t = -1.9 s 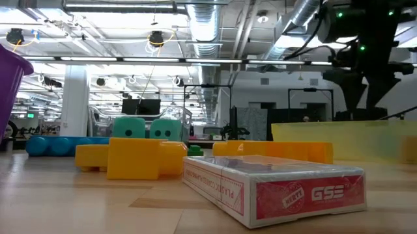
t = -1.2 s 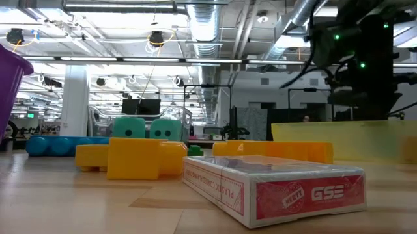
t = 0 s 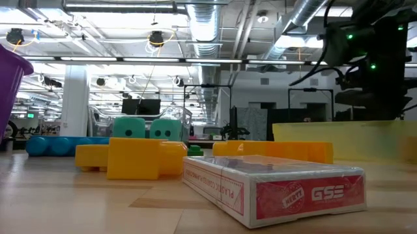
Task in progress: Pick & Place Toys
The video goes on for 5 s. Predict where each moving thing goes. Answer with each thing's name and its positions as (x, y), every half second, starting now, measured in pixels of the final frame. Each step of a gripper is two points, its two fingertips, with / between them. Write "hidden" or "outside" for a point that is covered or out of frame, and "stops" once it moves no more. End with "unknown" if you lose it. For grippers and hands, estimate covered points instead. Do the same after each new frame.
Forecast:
robot's left gripper: outside outside outside outside outside outside outside outside (189, 27)/(204, 3) (171, 89)/(192, 75) (112, 98)/(116, 95)
robot's right gripper: (381, 133)/(381, 133) (383, 137)/(383, 137) (387, 135)/(387, 135) (392, 133)/(392, 133) (387, 132)/(387, 132) (333, 86)/(333, 86) (310, 7)/(312, 10) outside/(320, 6) outside/(318, 2) outside outside

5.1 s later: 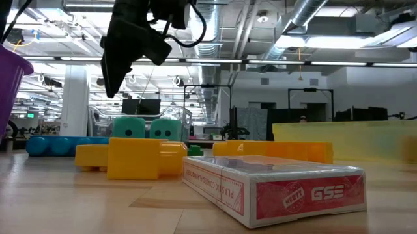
large blue building block: (70, 146) (70, 146) (70, 146) (71, 146) (78, 140) (122, 99) (196, 34) (220, 20) (233, 7) (235, 1) (235, 0)
robot's left gripper: (110, 98)/(114, 94) (110, 105)/(109, 102) (85, 134)/(78, 136) (86, 151)/(76, 153) (91, 153)/(86, 155) (134, 105)/(139, 95) (197, 35)/(207, 15) (219, 25)/(227, 4) (227, 15)/outside (230, 6)/outside (232, 3)/outside
robot's right gripper: outside outside outside outside outside outside outside/(307, 1) outside/(267, 13) (236, 1)/(247, 11) (232, 3)/(245, 11) outside/(244, 7)

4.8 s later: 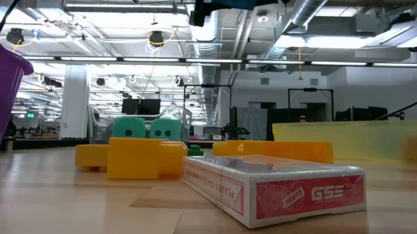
large blue building block: (235, 0) (235, 0) (256, 9) (292, 34) (323, 84) (328, 112) (326, 124) (320, 132) (310, 140) (308, 139) (306, 140)
translucent yellow bin: (347, 142) (347, 142) (347, 142) (347, 142) (347, 142) (347, 142) (347, 142) (347, 142) (345, 142) (337, 142) (336, 142)
long orange building block: (288, 155) (288, 155) (288, 155) (288, 155) (288, 155) (288, 155) (288, 155) (288, 155) (303, 157) (380, 163) (405, 166)
robot's left gripper: (231, 4)/outside (232, 4)/outside (229, 13)/outside (211, 1)/outside outside stops
robot's right gripper: outside/(244, 8) (234, 1)/(241, 5) (253, 13)/(260, 17) (295, 31)/(299, 36) (329, 86)/(332, 91) (331, 116)/(333, 119) (329, 127)/(330, 128) (326, 137)/(326, 137) (318, 147)/(320, 147) (313, 142)/(318, 145) (300, 118)/(310, 125)

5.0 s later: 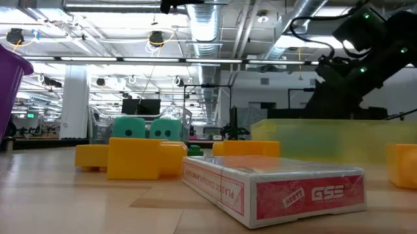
translucent yellow bin: (336, 142) (338, 142) (338, 142) (339, 142) (336, 142) (329, 142) (323, 142) stops
robot's left gripper: (204, 0)/outside (204, 0)/outside outside outside outside outside outside outside outside outside outside
robot's right gripper: (300, 118)/(310, 125) (331, 136)/(349, 140) (326, 131)/(332, 133) (303, 137)/(304, 138) (306, 136)/(307, 136) (313, 135)/(313, 136) (319, 134)/(319, 134) (298, 99)/(298, 99) (296, 30)/(296, 30) outside outside

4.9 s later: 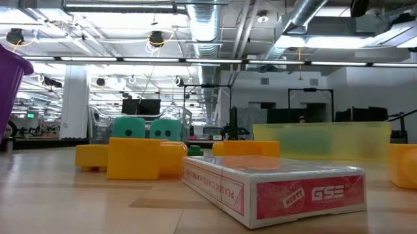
robot's left gripper: outside outside outside outside outside outside (166, 25)/outside (124, 88)/(150, 72) (112, 131)/(142, 130) (107, 158)/(136, 164) (120, 163)/(133, 165)

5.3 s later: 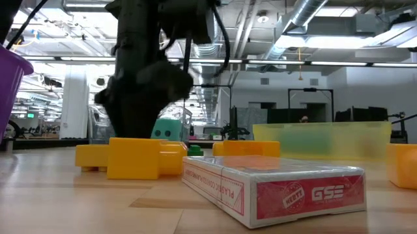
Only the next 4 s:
small blue studded brick: hidden hidden hidden hidden hidden hidden hidden (308, 18) (338, 66)
robot's left gripper: (130, 154)/(139, 154) (193, 46)/(199, 30) outside outside outside outside outside outside outside
robot's right gripper: outside outside outside outside outside outside outside outside/(326, 1) (345, 62)/(348, 64)

